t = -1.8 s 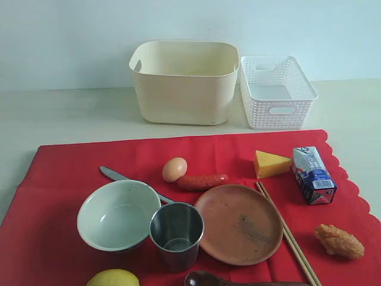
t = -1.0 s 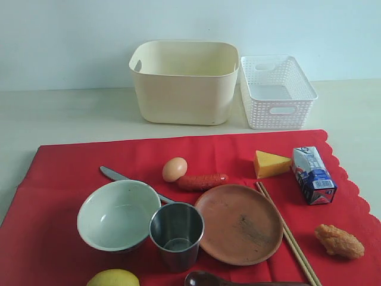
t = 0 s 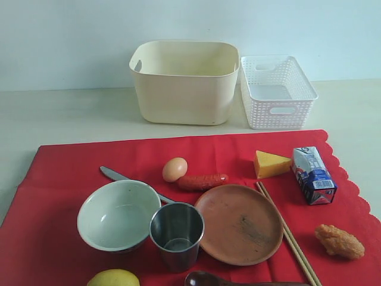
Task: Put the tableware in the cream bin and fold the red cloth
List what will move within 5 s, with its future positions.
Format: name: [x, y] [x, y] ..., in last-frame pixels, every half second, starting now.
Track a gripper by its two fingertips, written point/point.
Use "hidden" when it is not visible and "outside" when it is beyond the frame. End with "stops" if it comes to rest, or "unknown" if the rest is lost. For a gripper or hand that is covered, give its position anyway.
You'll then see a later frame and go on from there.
blue and white milk carton: [314, 175] [314, 175] [314, 175] [314, 175] [314, 175] [314, 175] [319, 172] [328, 166] [335, 101] [307, 75] [282, 71]
robot's right gripper: outside outside outside outside [324, 192]/[370, 177] [297, 178]/[340, 169] [300, 186]/[327, 182] [307, 177]/[336, 173] [313, 111]/[344, 107] [284, 79]/[310, 74] [265, 74]/[287, 69]

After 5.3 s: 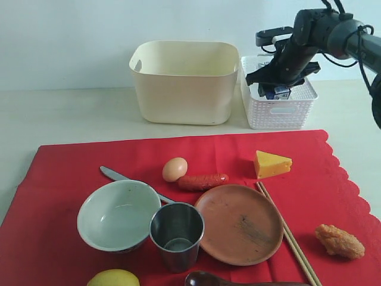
blue and white milk carton: [273, 82] [266, 95] [263, 97] stops
robot's right gripper: [260, 93]/[281, 89] [250, 99]/[271, 98] [251, 102]/[273, 101] [261, 82]/[290, 79] [270, 48]/[300, 45] [288, 95]/[321, 91] [341, 114]/outside [317, 193]/[343, 174] [331, 243]/[342, 213] [331, 252]/[343, 226] [330, 270]/[348, 249]

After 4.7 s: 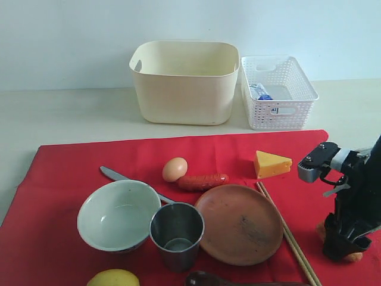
fried chicken piece: [339, 242] [337, 230] [331, 210] [311, 161] [291, 112] [280, 85] [282, 91] [280, 95] stops
robot's right gripper: [329, 257]/[346, 234] [336, 275]/[353, 264] [319, 224]/[341, 220] [306, 170]/[328, 165] [280, 90]/[301, 89] [264, 81]/[282, 80] [276, 88]/[293, 86] [275, 94]/[293, 90] [274, 82]/[301, 78] [298, 72]/[299, 72] [310, 93]/[311, 93]

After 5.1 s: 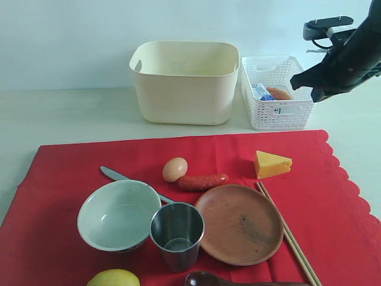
yellow cheese wedge: [272, 164] [272, 164] [272, 164] [272, 164] [272, 164] [272, 164] [272, 164] [272, 165] [271, 163] [270, 152] [269, 124]
robot's right gripper: [314, 98]/[314, 98] [319, 108]/[320, 108] [274, 136]/[274, 136] [263, 146]/[278, 140] [265, 172]/[295, 151] [266, 174]/[288, 147] [269, 175]/[283, 143] [280, 169]/[294, 143] [263, 172]/[277, 150] [262, 175]/[270, 160] [255, 130]/[268, 119]

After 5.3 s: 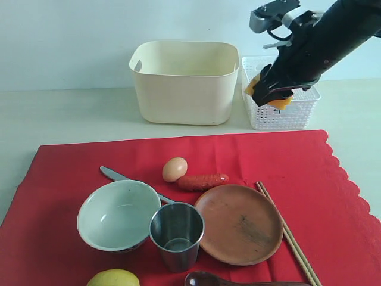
yellow cheese wedge: [268, 93] [280, 85] [289, 80] [289, 90] [289, 100] [288, 104] [288, 104] [288, 104] [288, 104] hidden [288, 104]
robot's right gripper: [254, 101]/[271, 91] [264, 56]/[284, 51] [272, 79]/[291, 76] [278, 88]/[295, 85] [278, 97]/[295, 93] [274, 85]/[303, 80] [278, 77]/[309, 73] [290, 102]/[323, 98] [269, 120]/[300, 114] [241, 118]/[272, 111] [195, 142]/[224, 129]

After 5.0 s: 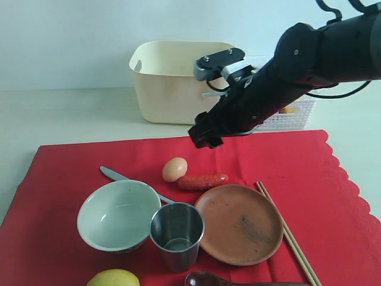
brown egg: [174, 170] [174, 170] [173, 170] [174, 164] [171, 128] [212, 86] [291, 56] [289, 68] [283, 82] [280, 90] [280, 92]
robot's right gripper: [195, 142]/[224, 129] [154, 171]/[184, 158] [156, 178]/[186, 168] [161, 174]/[186, 164] [155, 136]/[182, 127] [187, 92]/[215, 77] [280, 60]/[310, 51] [273, 72]/[300, 65] [272, 88]/[296, 82] [272, 96]/[299, 90] [291, 83]/[336, 73]

